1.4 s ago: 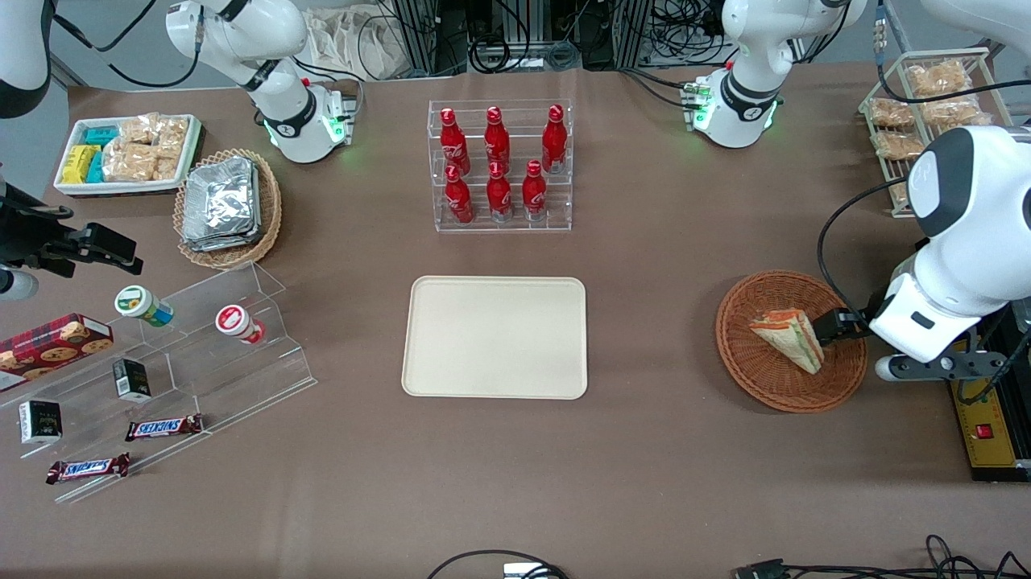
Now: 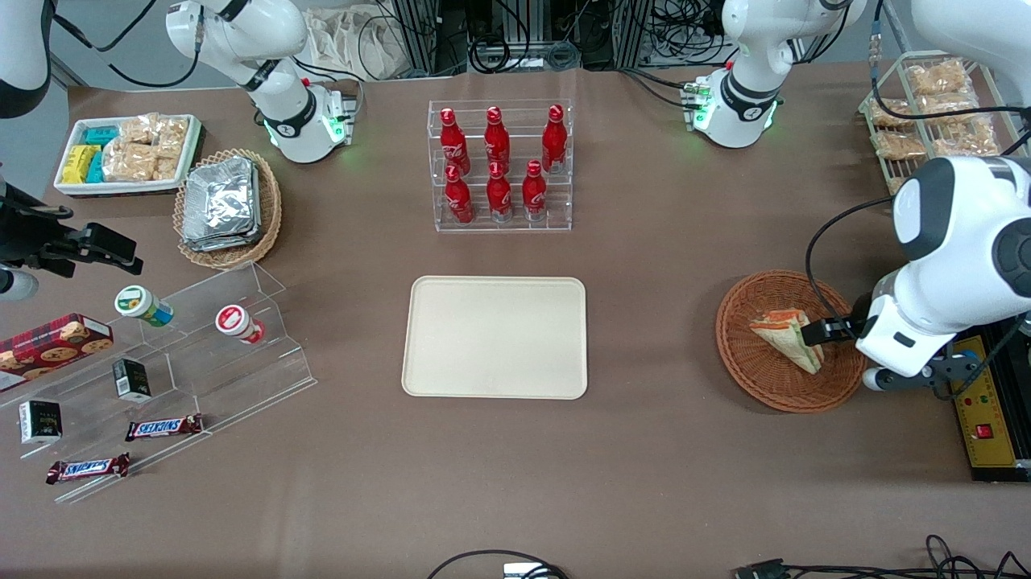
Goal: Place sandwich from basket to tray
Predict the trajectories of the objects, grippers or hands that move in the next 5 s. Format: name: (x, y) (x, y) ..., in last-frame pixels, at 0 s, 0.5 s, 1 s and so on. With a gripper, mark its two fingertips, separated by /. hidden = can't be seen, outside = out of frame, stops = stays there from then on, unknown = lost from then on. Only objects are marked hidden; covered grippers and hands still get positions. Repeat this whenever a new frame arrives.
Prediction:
triangular sandwich: (789, 338) (789, 338) (789, 338) (789, 338) (789, 338) (789, 340) (791, 342) (788, 344) (632, 340) (580, 345) (567, 342)
gripper: (811, 340)/(866, 330) (798, 341)/(840, 314) (798, 353)/(833, 324) (791, 354)/(823, 325) (778, 347)/(807, 317) (779, 342)/(799, 322) (802, 328)/(813, 320) (791, 324)/(800, 323) (619, 301)/(628, 302) (575, 322)/(582, 323) (563, 318)/(570, 319)

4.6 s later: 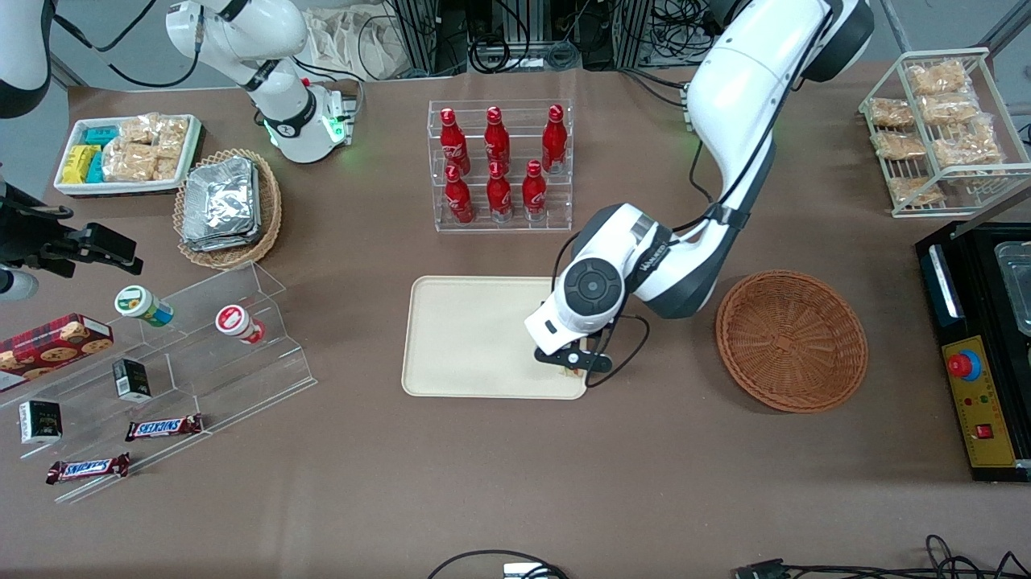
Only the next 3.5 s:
gripper: (572, 322)/(579, 323) (562, 318)/(570, 319) (547, 319)/(583, 325) (564, 309)/(614, 316) (628, 283)/(681, 284) (702, 282)/(757, 274) (789, 312)/(842, 293) unknown

